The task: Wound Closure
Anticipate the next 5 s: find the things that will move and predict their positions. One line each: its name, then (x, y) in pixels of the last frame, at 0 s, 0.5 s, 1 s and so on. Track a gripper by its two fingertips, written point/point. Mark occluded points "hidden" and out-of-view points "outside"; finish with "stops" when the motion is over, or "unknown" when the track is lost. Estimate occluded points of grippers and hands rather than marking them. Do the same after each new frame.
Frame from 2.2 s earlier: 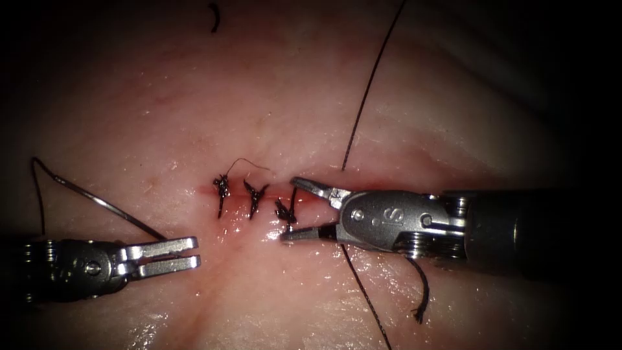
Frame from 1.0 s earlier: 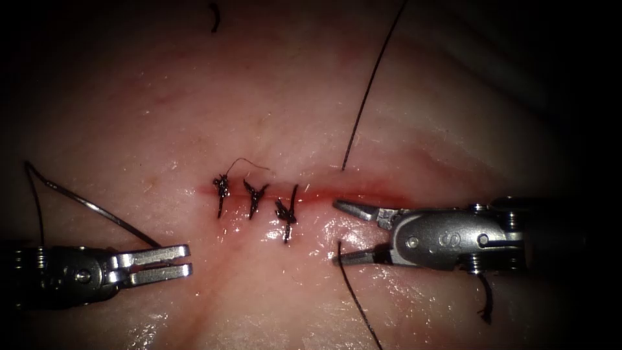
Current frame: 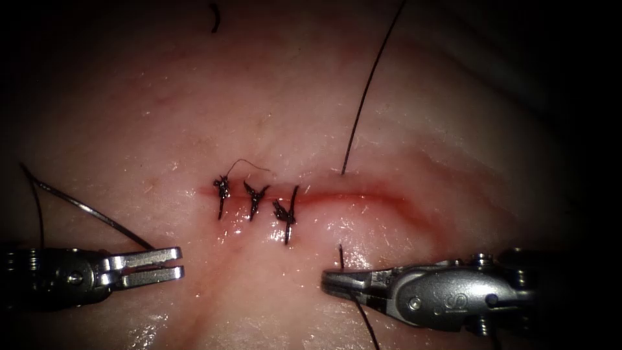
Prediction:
black suture thread: (344, 172) (343, 173) (343, 172) (344, 170) (344, 169) (344, 169) (344, 168) (344, 168) (342, 186) (335, 249) (332, 252)
left gripper: (180, 253)/(183, 272) (184, 259)/(186, 278) (182, 260)/(184, 279) (181, 261)/(183, 281) (180, 262)/(182, 282) (179, 263)/(181, 282) (176, 263)/(179, 283) (176, 263)/(179, 283) (178, 263)/(180, 283) (184, 262)/(186, 282) (184, 265)/(186, 284)
right gripper: (323, 276)/(322, 287) outside outside outside outside (375, 272)/(365, 326) (357, 213)/(346, 270) (342, 210)/(329, 266) (326, 249)/(323, 260) (312, 310)/(309, 323) outside

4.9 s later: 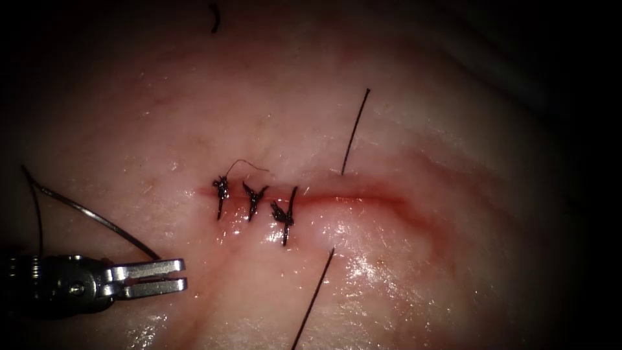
black suture thread: (332, 252) (331, 253) (335, 250) (339, 248) (339, 248) (339, 248) (340, 248) (348, 250) (359, 252) (357, 251) (355, 249)
left gripper: (184, 264)/(186, 284) (183, 266)/(185, 285) (182, 267)/(185, 286) (185, 267)/(188, 286) (191, 266)/(194, 285) (186, 267)/(188, 287) (178, 272)/(180, 291) (177, 276)/(180, 294) (176, 278)/(179, 297) (179, 278)/(182, 297) (182, 277)/(185, 296)
right gripper: outside outside outside outside (417, 290)/(404, 349) (388, 215)/(374, 244) (353, 193)/(349, 202) (340, 202)/(336, 211) (345, 210)/(340, 219) (353, 177)/(339, 191) (362, 144)/(339, 163)

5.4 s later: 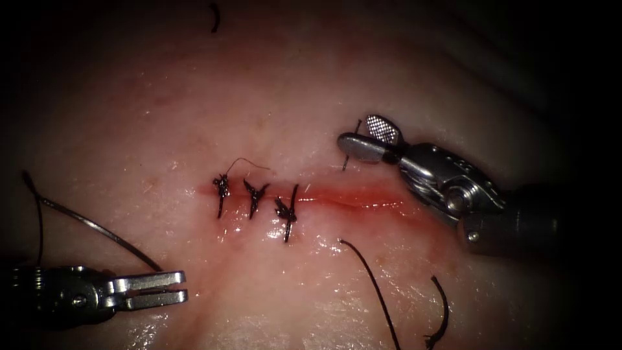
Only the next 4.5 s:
left gripper: (185, 277)/(187, 296) (181, 279)/(184, 297) (174, 280)/(177, 299) (173, 281)/(175, 300) (171, 282)/(174, 301) (170, 281)/(173, 301) (172, 278)/(174, 296) stops
right gripper: (368, 118)/(338, 140) (370, 130)/(340, 152) (353, 136)/(323, 156) (341, 141)/(323, 154) (329, 146)/(324, 152) (333, 146)/(328, 153) (348, 121)/(342, 129) (355, 104)/(350, 113) (356, 98)/(351, 106) (357, 97)/(352, 105)

